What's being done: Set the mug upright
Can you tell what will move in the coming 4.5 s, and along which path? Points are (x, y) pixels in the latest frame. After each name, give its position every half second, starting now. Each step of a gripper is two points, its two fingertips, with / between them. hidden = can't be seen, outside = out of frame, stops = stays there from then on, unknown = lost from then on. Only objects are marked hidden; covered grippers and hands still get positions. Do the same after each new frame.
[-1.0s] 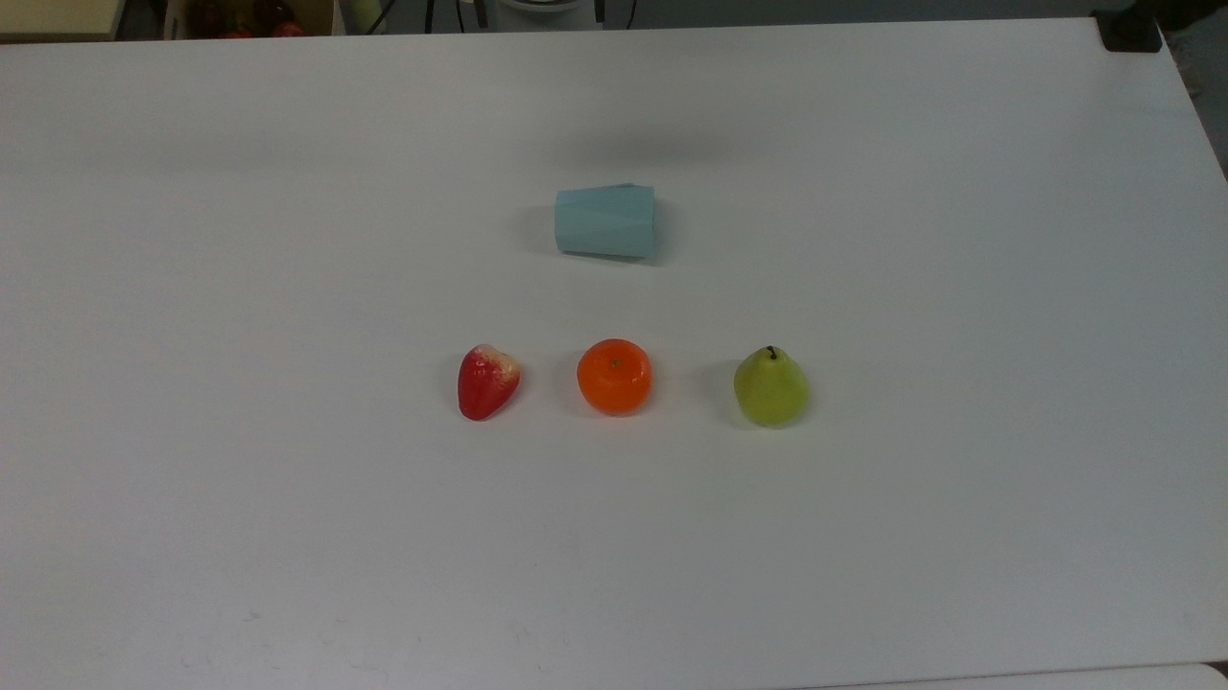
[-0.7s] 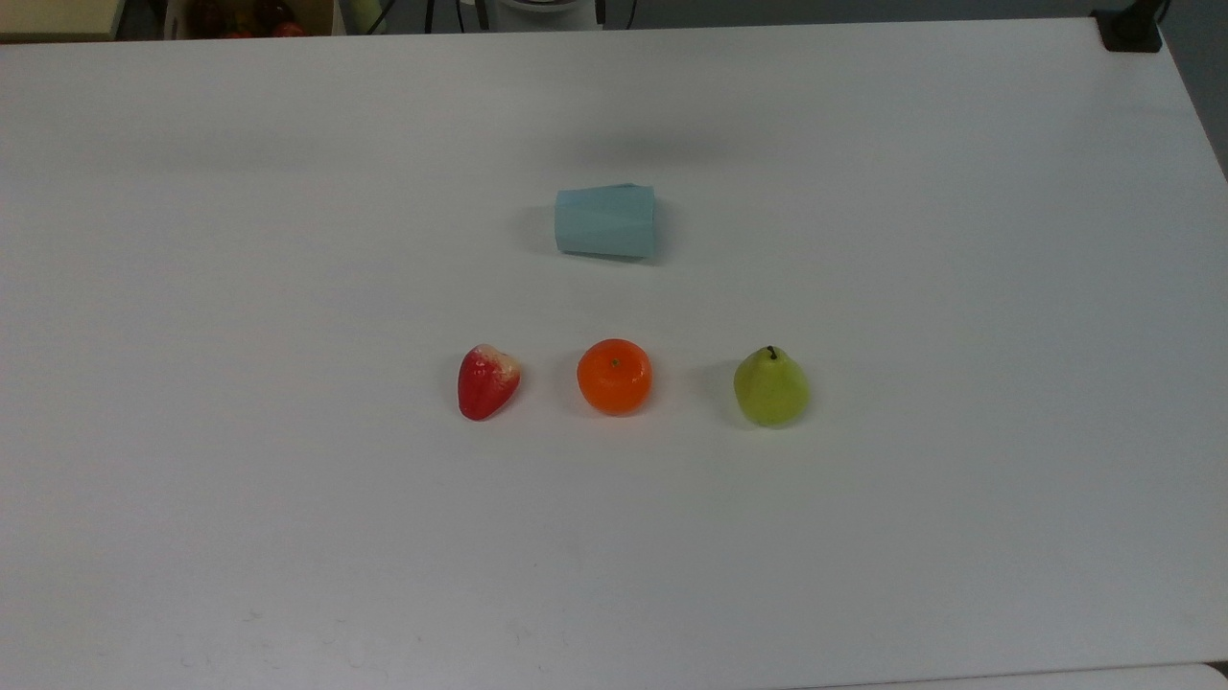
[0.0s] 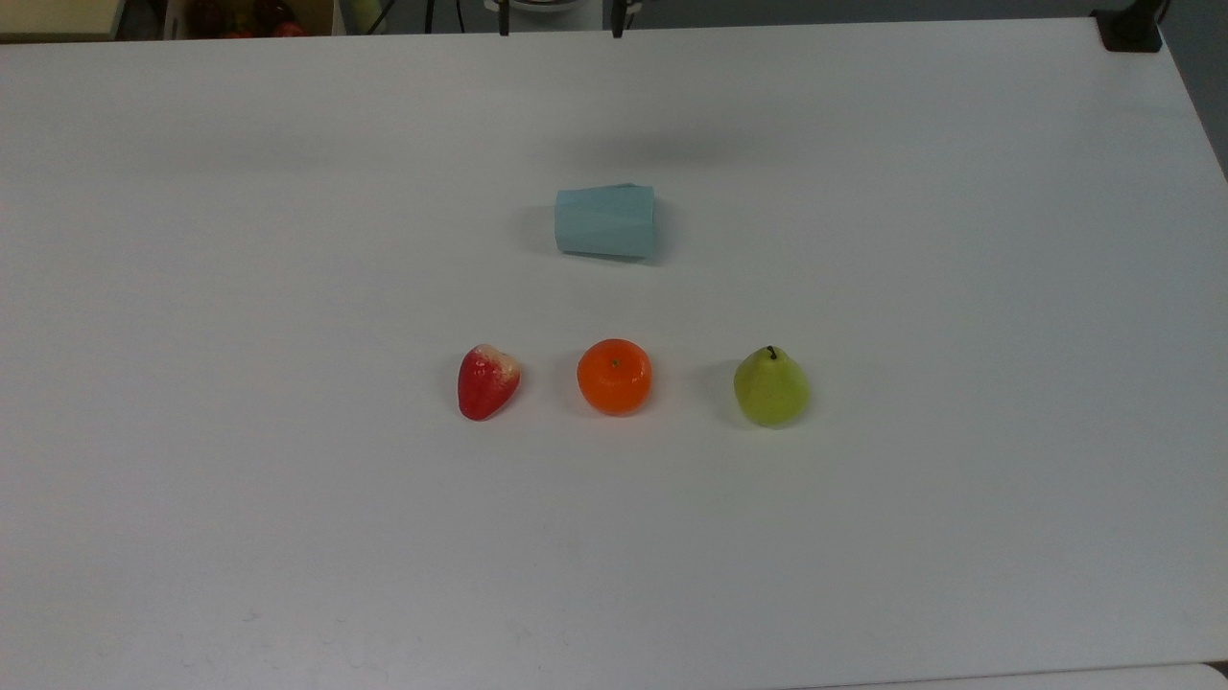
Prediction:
light blue faceted mug: (606, 220) (606, 220) (606, 220) (596, 220) (587, 205) (602, 187) (661, 204) (698, 228) stops
gripper: (507, 35)/(611, 35) (609, 100)/(687, 121) (627, 170)/(682, 198) (579, 194)/(617, 225) (569, 194)/(574, 199) (551, 156)/(558, 159) (637, 205)/(646, 205) (656, 245)/(664, 242) (629, 245)/(668, 227) (587, 179)/(676, 159)

